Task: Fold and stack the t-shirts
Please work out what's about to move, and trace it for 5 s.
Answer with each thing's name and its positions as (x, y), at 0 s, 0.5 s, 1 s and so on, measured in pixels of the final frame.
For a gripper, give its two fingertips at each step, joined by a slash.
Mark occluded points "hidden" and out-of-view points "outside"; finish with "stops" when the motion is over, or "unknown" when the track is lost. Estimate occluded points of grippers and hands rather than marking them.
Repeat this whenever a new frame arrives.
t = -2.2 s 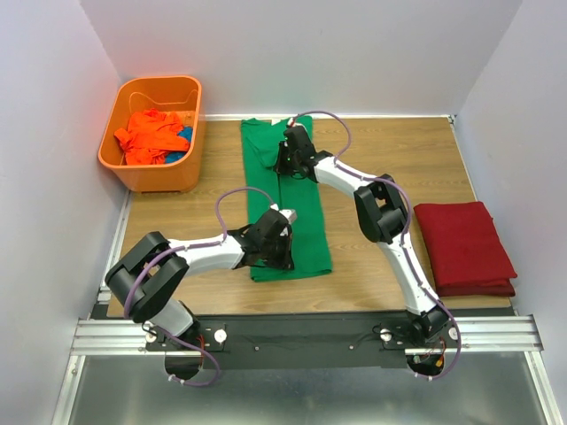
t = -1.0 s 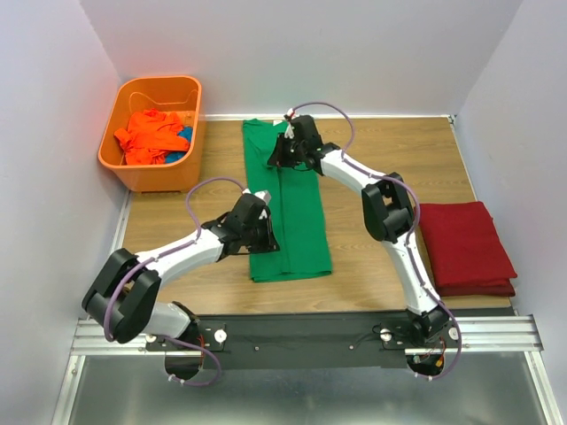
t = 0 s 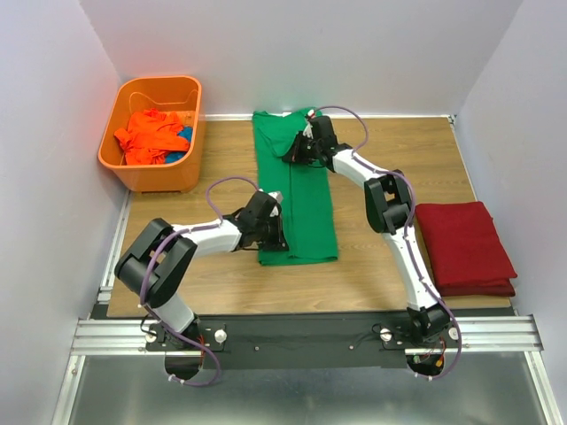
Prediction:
robot's left gripper: (288, 247)/(288, 247) (282, 233)/(282, 233) (267, 256)/(267, 256) (266, 261)/(266, 261) (267, 260)/(267, 260) (263, 260)/(263, 260) (259, 255)/(259, 255) (256, 256)/(256, 256) (251, 259)/(262, 256) (258, 262)/(265, 260) (265, 262)/(267, 262)
robot's right gripper: (284, 160)/(284, 160) (281, 161)/(282, 161) (301, 186)/(302, 187) (325, 246)/(326, 246) (331, 256)/(331, 256) (333, 258)/(334, 258) (336, 264)/(337, 264) (338, 263)/(340, 263) (337, 257)/(347, 261) (335, 256)/(344, 260) (333, 255)/(340, 258)

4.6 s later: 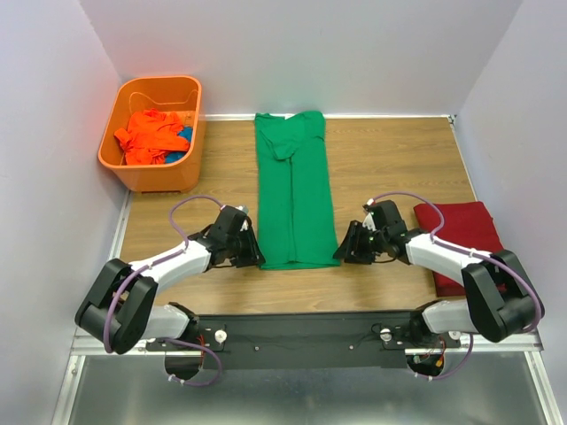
green t-shirt: (294, 192) (295, 192) (298, 197) (298, 203) (294, 182) (294, 175) (294, 170) (294, 166) stops
robot's left gripper: (259, 262)/(265, 260) (267, 263)/(267, 263) (271, 272)/(271, 272) (276, 273)/(276, 273) (281, 220)/(281, 220) (275, 193)/(275, 193) (271, 169)/(271, 169) (265, 167)/(265, 167) (252, 159)/(260, 155) (268, 156)/(268, 156) (276, 157)/(276, 157)
robot's right gripper: (334, 255)/(344, 259) (333, 256)/(339, 258) (340, 266)/(340, 266) (344, 261)/(344, 261) (328, 204)/(328, 204) (317, 177)/(317, 177) (323, 161)/(323, 161) (323, 155)/(323, 155) (323, 147)/(332, 152) (318, 155)/(324, 158) (306, 155)/(310, 157)

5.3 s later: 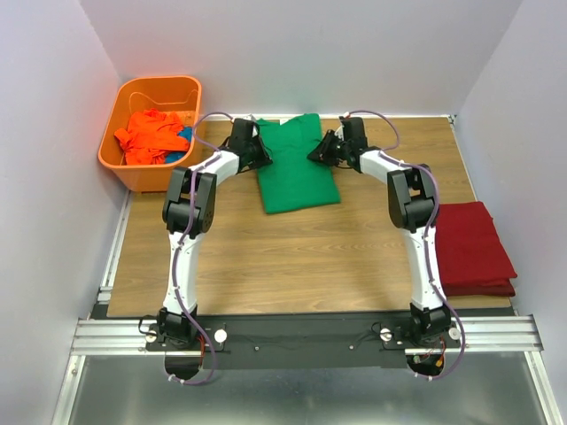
green t-shirt: (294, 164) (295, 178) (294, 207) (296, 211) (298, 213) stops
robot's left gripper: (270, 161)/(270, 161) (268, 175)/(268, 175) (270, 203)/(270, 203) (274, 206)/(274, 206) (275, 206)/(275, 206) (272, 192)/(276, 191) (267, 199)/(267, 199) (267, 206)/(267, 206) (252, 215)/(259, 213) (255, 255)/(264, 252) (257, 267)/(265, 265)
robot's right gripper: (309, 158)/(312, 160) (315, 174)/(318, 176) (326, 211)/(328, 213) (326, 207)/(328, 209) (328, 209)/(331, 210) (337, 200)/(340, 202) (339, 208)/(343, 210) (345, 238)/(349, 240) (345, 256)/(354, 260) (344, 261)/(353, 266) (342, 258)/(349, 263)

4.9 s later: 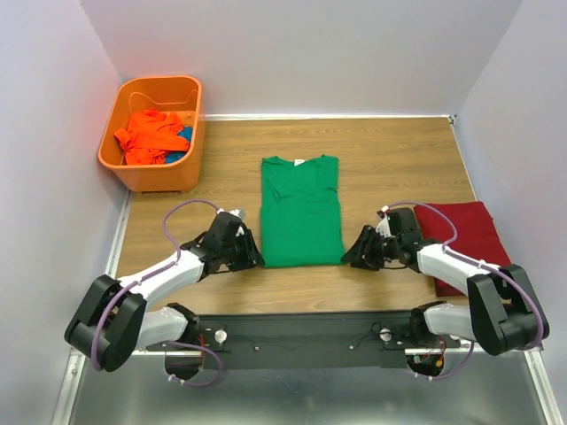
green t-shirt: (302, 212) (302, 212) (302, 212) (304, 222) (307, 219) (309, 205) (306, 187) (301, 174) stops
robot's left gripper: (256, 264)/(264, 262) (262, 267)/(270, 265) (269, 266)/(269, 266) (272, 276)/(272, 276) (275, 264)/(275, 264) (281, 205)/(281, 205) (277, 157)/(277, 157) (259, 159)/(259, 159) (248, 160)/(252, 157) (254, 152)/(258, 150) (260, 157)/(260, 157)
robot's right gripper: (342, 258)/(350, 264) (339, 257)/(345, 261) (341, 260)/(343, 261) (346, 269)/(346, 269) (352, 254)/(352, 254) (347, 197)/(347, 197) (334, 147)/(334, 147) (321, 134)/(331, 140) (322, 150)/(334, 155) (321, 163)/(334, 166) (326, 174)/(334, 176)

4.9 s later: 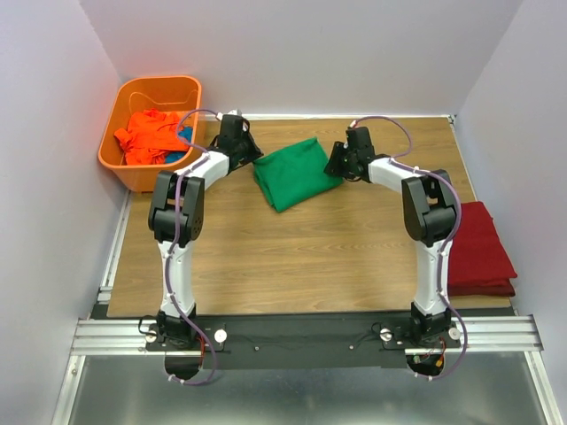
green t-shirt: (298, 174) (304, 188) (308, 196) (310, 196) (311, 195) (311, 195) (312, 198) stops
robot's left gripper: (261, 154)/(261, 154) (257, 166)/(257, 166) (253, 166)/(255, 165) (283, 187)/(283, 187) (280, 201)/(280, 201) (280, 200)/(280, 200) (301, 187)/(301, 187) (311, 218)/(311, 218) stops
robot's right gripper: (325, 172)/(334, 174) (331, 194)/(336, 195) (340, 215)/(349, 218) (320, 172)/(329, 175) (332, 177)/(338, 183) (337, 174)/(343, 180) (329, 207)/(336, 212) (335, 203)/(342, 210) (344, 204)/(359, 215) (338, 196)/(350, 204) (343, 198)/(343, 198)

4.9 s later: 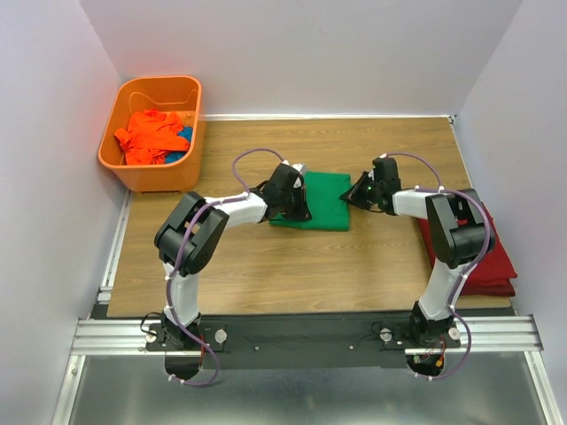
green t-shirt: (312, 201) (332, 194) (358, 189) (408, 191) (431, 191) (440, 195) (446, 194) (451, 192) (455, 192) (456, 198) (455, 222)
robot's left gripper: (311, 217)/(311, 217) (307, 203)/(307, 203) (305, 197)/(305, 197) (307, 199)/(307, 199) (306, 200)/(306, 200) (306, 200)/(306, 200) (306, 200)/(306, 200) (306, 200)/(306, 200) (307, 200)/(307, 200) (310, 204)/(310, 204) (314, 206)/(314, 206)
robot's right gripper: (342, 199)/(342, 199) (365, 199)/(365, 199) (397, 194)/(397, 194) (443, 195)/(443, 195) (467, 193)/(467, 193) (476, 188)/(476, 188) (481, 180)/(481, 180) (487, 176)/(487, 176) (491, 173)/(491, 173) (492, 183)/(492, 183) (489, 212)/(492, 219)

